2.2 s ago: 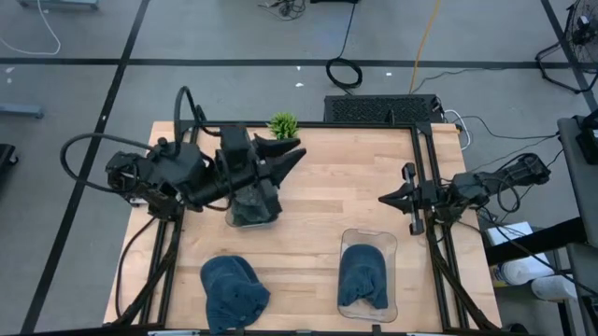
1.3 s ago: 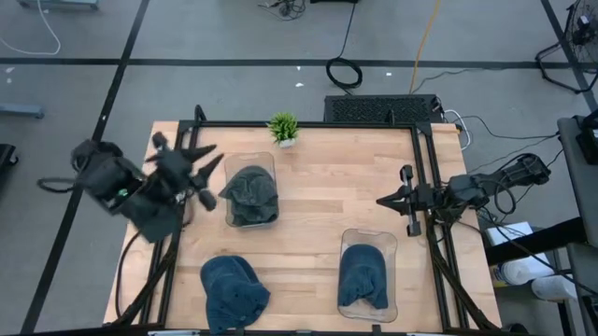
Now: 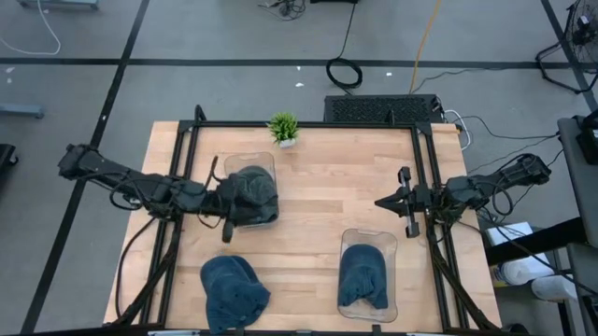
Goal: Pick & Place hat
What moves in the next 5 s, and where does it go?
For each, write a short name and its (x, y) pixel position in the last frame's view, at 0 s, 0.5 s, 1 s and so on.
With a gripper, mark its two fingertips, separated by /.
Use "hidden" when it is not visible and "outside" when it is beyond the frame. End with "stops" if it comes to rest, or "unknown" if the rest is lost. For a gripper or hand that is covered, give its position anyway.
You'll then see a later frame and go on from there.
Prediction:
blue baseball cap: (234, 291) (234, 291) (234, 291) (234, 291) (234, 292) (235, 293) (235, 294) (235, 291) (238, 279) (265, 267) (292, 255)
robot's left gripper: (263, 207)/(263, 215) (263, 216)/(262, 223) (248, 269)/(248, 273) (242, 287)/(244, 294) (243, 278)/(246, 295) (238, 277)/(239, 293) (236, 277)/(236, 289) (235, 290)/(235, 291) (233, 271)/(233, 272) (276, 248)/(276, 249) (300, 252)/(300, 252)

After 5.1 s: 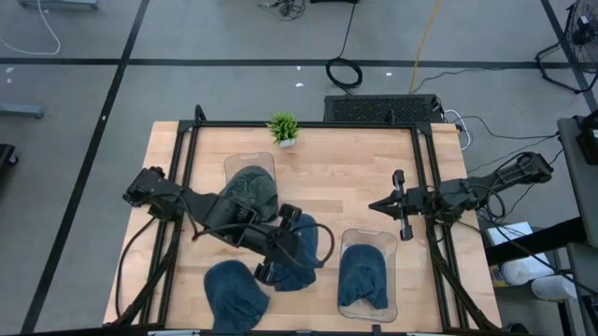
blue baseball cap: (297, 253) (297, 256) (297, 252) (302, 265) (304, 269) (303, 270) (303, 275) (302, 279) (301, 281) (305, 259) (329, 213)
robot's left gripper: (300, 251)/(300, 252) (301, 252)/(301, 252) (303, 248)/(303, 248) (305, 252)/(305, 253) (309, 262)/(309, 262) (309, 264)/(309, 264) (309, 266)/(309, 266) (309, 268)/(309, 268) (309, 268)/(309, 268) (310, 251)/(310, 252) (333, 213)/(333, 213)
robot's right gripper: (370, 206)/(370, 206) (369, 206)/(369, 206) (367, 207)/(367, 207) (356, 213)/(356, 213) (345, 242)/(342, 227) (326, 254)/(325, 243) (327, 258)/(325, 247) (329, 260)/(328, 258) (327, 255)/(327, 255) (334, 260)/(332, 248) (337, 238)/(338, 224)

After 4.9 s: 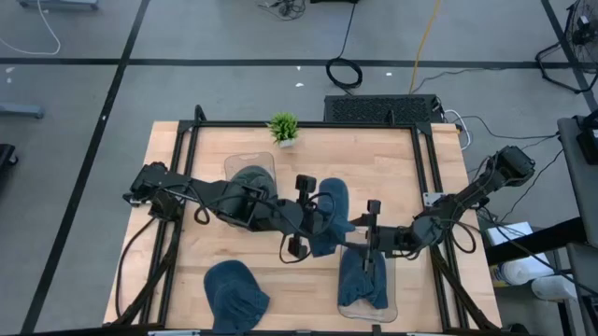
blue baseball cap: (330, 217) (328, 196) (330, 185) (331, 177) (333, 185) (349, 208) (365, 231) (366, 236) stops
robot's left gripper: (331, 216)/(331, 216) (331, 191)/(331, 192) (334, 187)/(334, 187) (333, 176)/(333, 177) (331, 179)/(331, 179) (331, 183)/(331, 191) (333, 189)/(334, 198) stops
robot's right gripper: (337, 240)/(338, 226) (337, 235)/(338, 220) (330, 216)/(333, 202) (333, 197)/(339, 185) (337, 202)/(338, 201) (373, 227)/(373, 226) (383, 241)/(383, 240) (383, 241)/(383, 240) (383, 241)/(383, 240) (382, 241)/(382, 240) (382, 229)/(382, 229)

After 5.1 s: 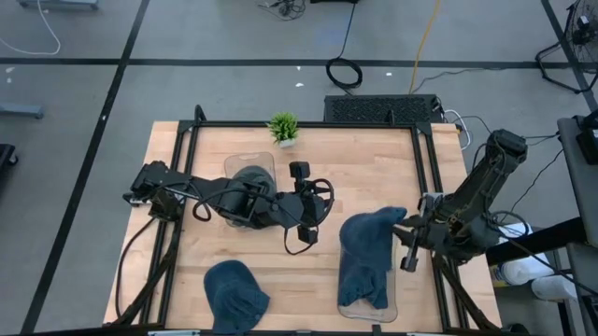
blue baseball cap: (370, 237) (384, 255) (394, 269) (369, 261) (363, 250) (360, 251) (361, 254) (363, 257) stops
clear plastic container: (368, 275) (368, 275) (368, 275) (368, 275) (360, 263) stops
blue baseball cap: (363, 276) (363, 276) (363, 276) (363, 276) (355, 265) stops
robot's right gripper: (384, 222)/(384, 222) (394, 227)/(394, 226) (405, 263)/(405, 262) (371, 246)/(371, 246) (369, 232)/(369, 232) (366, 235)/(367, 235) (366, 252)/(369, 246) (367, 273)/(372, 252) (374, 265)/(382, 242) (377, 303)/(369, 279) (387, 289)/(383, 273)

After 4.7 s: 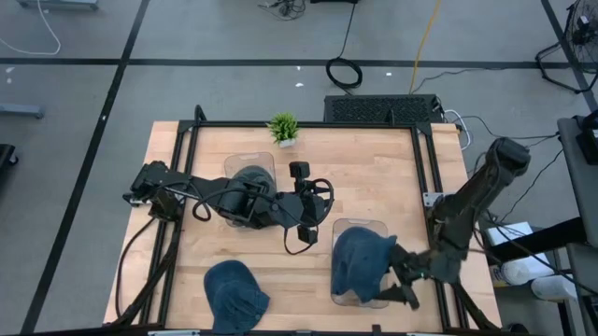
blue baseball cap: (363, 259) (367, 256) (366, 255) (363, 248) (361, 244) (355, 250) (356, 250) (357, 250) (357, 253) stops
robot's right gripper: (373, 298)/(365, 278) (405, 293)/(404, 277) (414, 256)/(426, 242) (390, 226)/(403, 213) (384, 219)/(395, 204) (377, 243)/(378, 220) (373, 243)/(373, 220) (365, 247)/(364, 229) (370, 248)/(370, 247) (366, 232)/(366, 232) (356, 248)/(357, 248)

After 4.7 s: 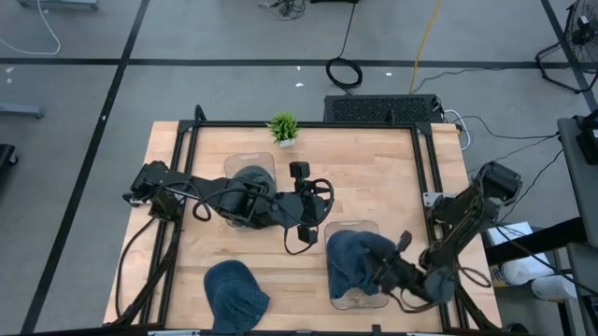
robot's right gripper: (360, 242)/(360, 241) (347, 271)/(347, 271) (349, 255)/(349, 253) (348, 287)/(347, 272) (376, 276)/(373, 261) (377, 249)/(377, 249) (368, 260)/(368, 260) (367, 261)/(367, 261) (375, 243)/(375, 243) (372, 219)/(372, 219) (375, 222)/(375, 222)

